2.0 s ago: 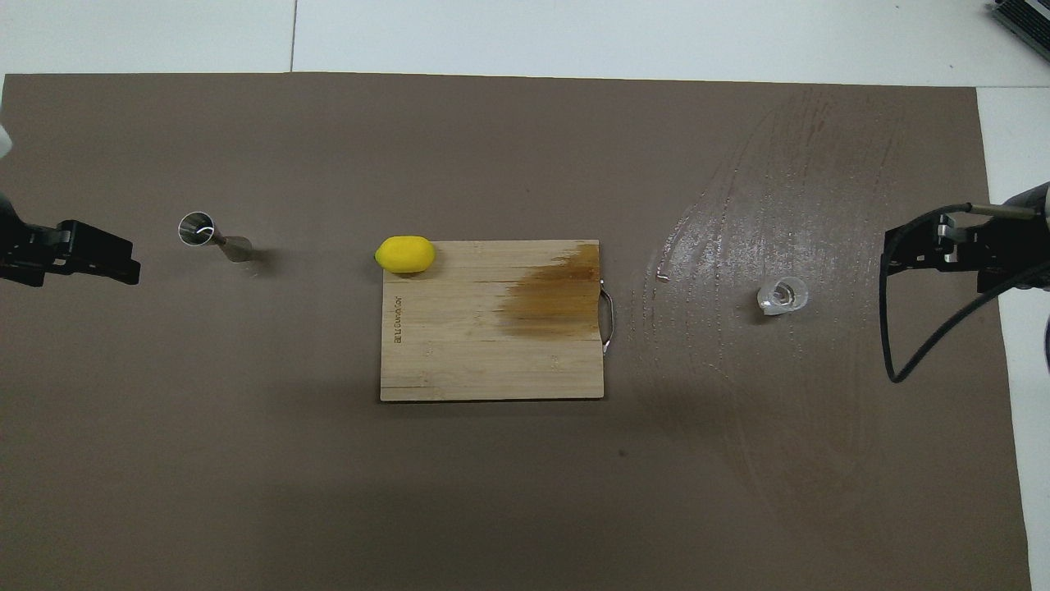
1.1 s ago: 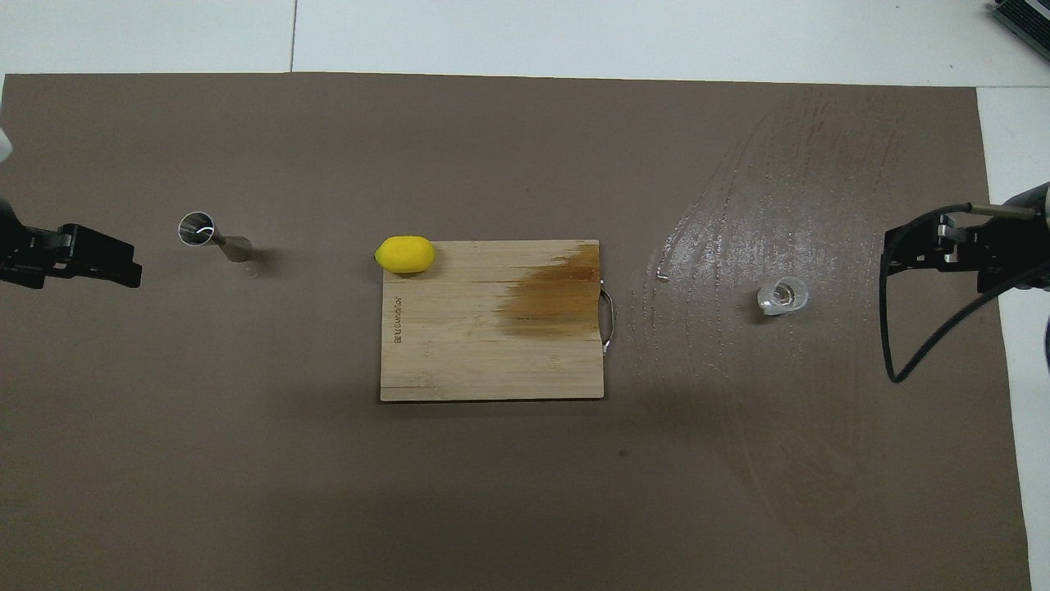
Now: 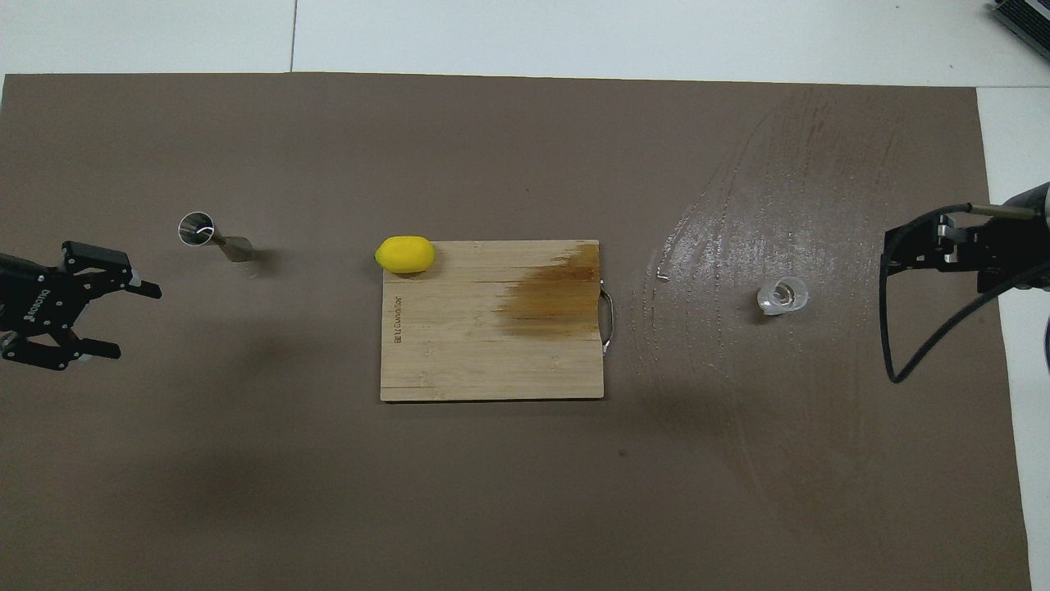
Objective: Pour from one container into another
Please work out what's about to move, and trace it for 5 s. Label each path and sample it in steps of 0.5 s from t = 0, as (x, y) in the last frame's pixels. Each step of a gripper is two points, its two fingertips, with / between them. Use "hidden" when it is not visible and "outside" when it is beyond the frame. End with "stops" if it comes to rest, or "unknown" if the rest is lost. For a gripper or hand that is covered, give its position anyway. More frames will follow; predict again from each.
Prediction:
metal jigger: (215, 238) (215, 238) (215, 238) (215, 238) (215, 238) (215, 238) (222, 236) (272, 218) (409, 222) (510, 275) (567, 302)
robot's left gripper: (155, 293)/(117, 349) (136, 245)/(157, 309) (143, 242)/(180, 286) (167, 227)/(208, 261) (171, 221)/(211, 253) (181, 219)/(219, 249) (194, 221)/(216, 239) (246, 202)/(266, 224) (394, 203)/(414, 228) (513, 266)/(532, 294) (562, 285)/(580, 313)

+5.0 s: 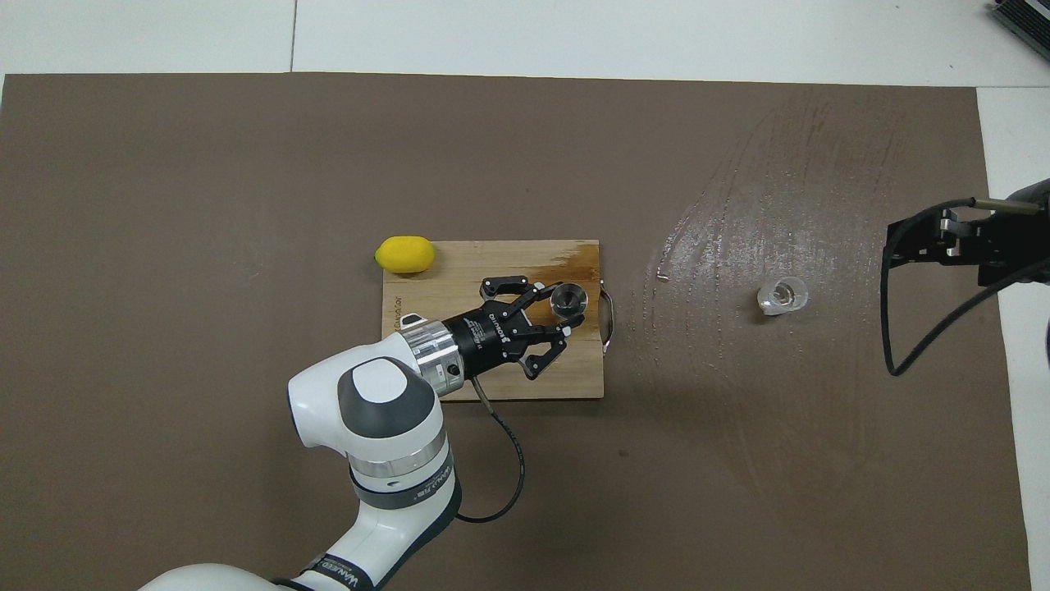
small clear glass: (783, 297) (783, 297) (783, 297) (783, 297) (783, 297) (783, 297) (783, 297) (783, 297) (779, 285) (731, 255) (643, 245)
robot's left gripper: (563, 285)/(580, 313) (557, 282)/(575, 310) (556, 282)/(574, 310) (542, 274)/(576, 326) (528, 247)/(565, 300) (423, 157)/(463, 221) (344, 86)/(368, 163) (311, 104)/(296, 175) (284, 213)/(223, 252) (190, 286)/(109, 286) (122, 297)/(32, 296)
robot's right gripper: (980, 275)/(889, 259) (972, 278)/(892, 238) (911, 290)/(867, 227) (856, 303)/(832, 243) (827, 329)/(814, 273) (801, 331)/(791, 277) (789, 327)/(779, 280) (775, 317)/(769, 284) (781, 304)/(776, 274) (729, 280)/(724, 247) (642, 267)/(638, 232)

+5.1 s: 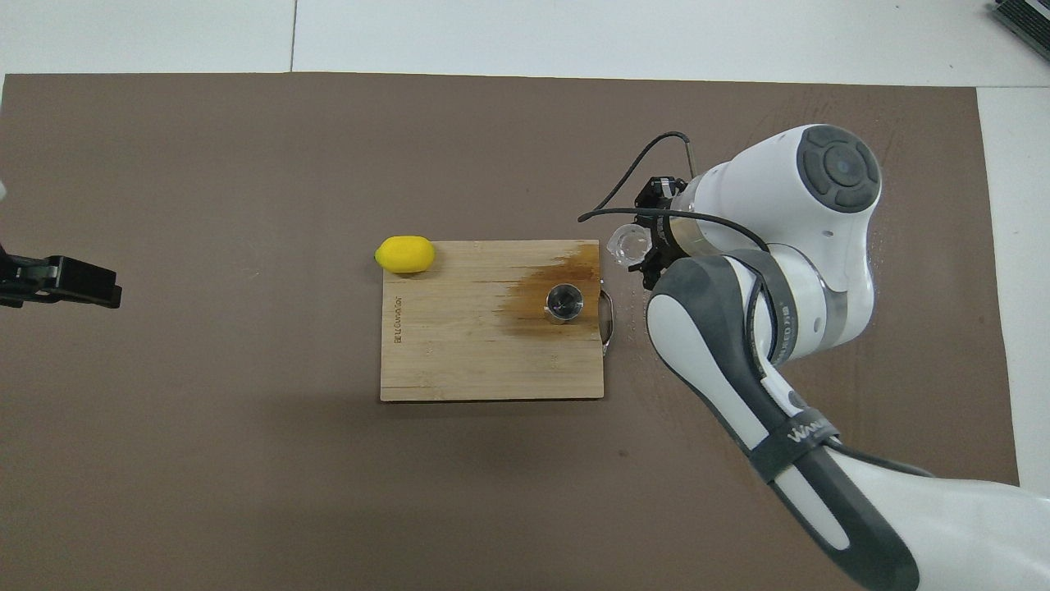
small clear glass: (628, 245) (604, 263) hidden hidden hidden (600, 276) (600, 275) (599, 274) hidden hidden hidden
robot's right gripper: (634, 266)/(631, 231) (620, 276)/(610, 242) (610, 277)/(596, 244) (608, 281)/(590, 249) (611, 288)/(590, 259) (612, 292)/(590, 264) (616, 288)/(592, 260) (611, 289)/(587, 261) (610, 286)/(587, 258) (606, 290)/(585, 261) (603, 298)/(585, 266)

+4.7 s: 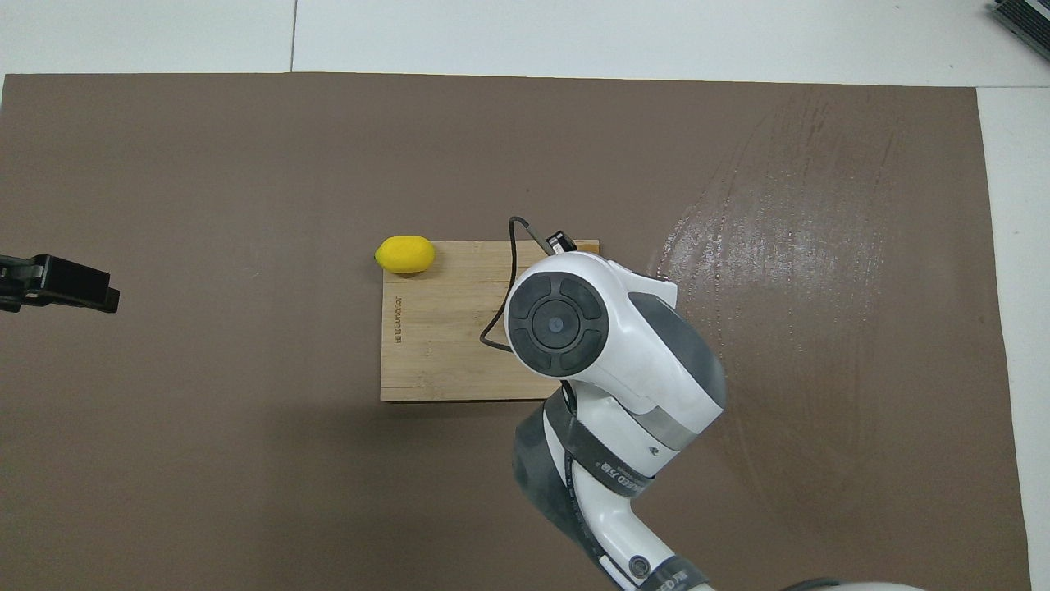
small clear glass: hidden hidden (584, 280) (636, 256) (729, 260) (769, 286) stops
robot's right gripper: (601, 296)/(581, 266) (607, 295)/(591, 263) (601, 297)/(589, 263) (637, 275)/(635, 240) (718, 280)/(718, 249) (763, 302)/(759, 272) (763, 315)/(758, 276) (781, 311)/(775, 254) (812, 300)/(799, 238) (791, 302)/(738, 271) (837, 265)/(768, 249)

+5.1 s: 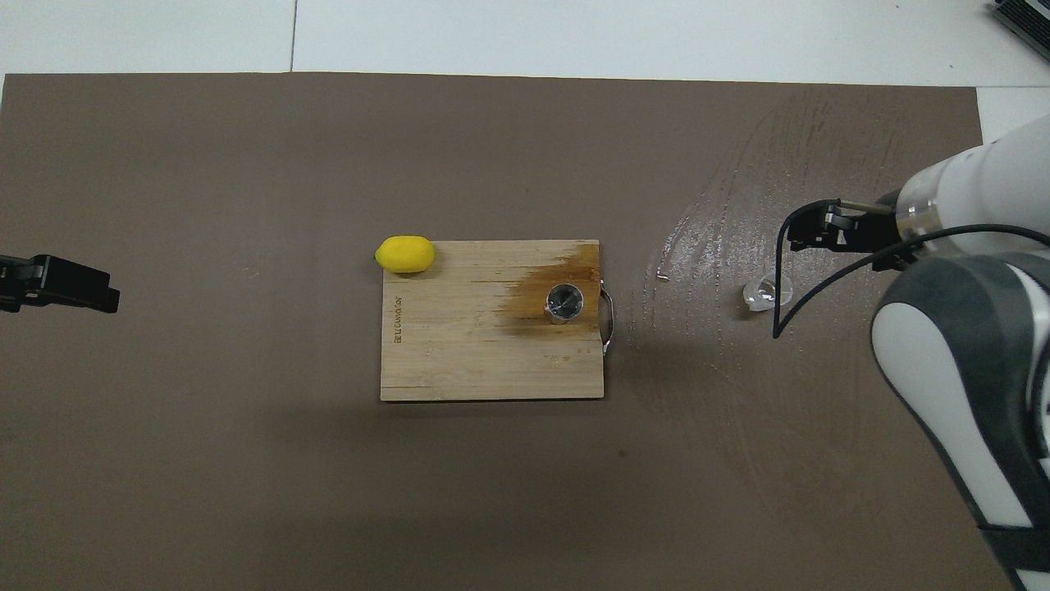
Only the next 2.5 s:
robot's right gripper: (870, 260)/(794, 243) (955, 274)/(865, 255) (948, 282)/(858, 266) (947, 283)/(858, 267) (940, 293)/(851, 281) (946, 294)/(855, 282)

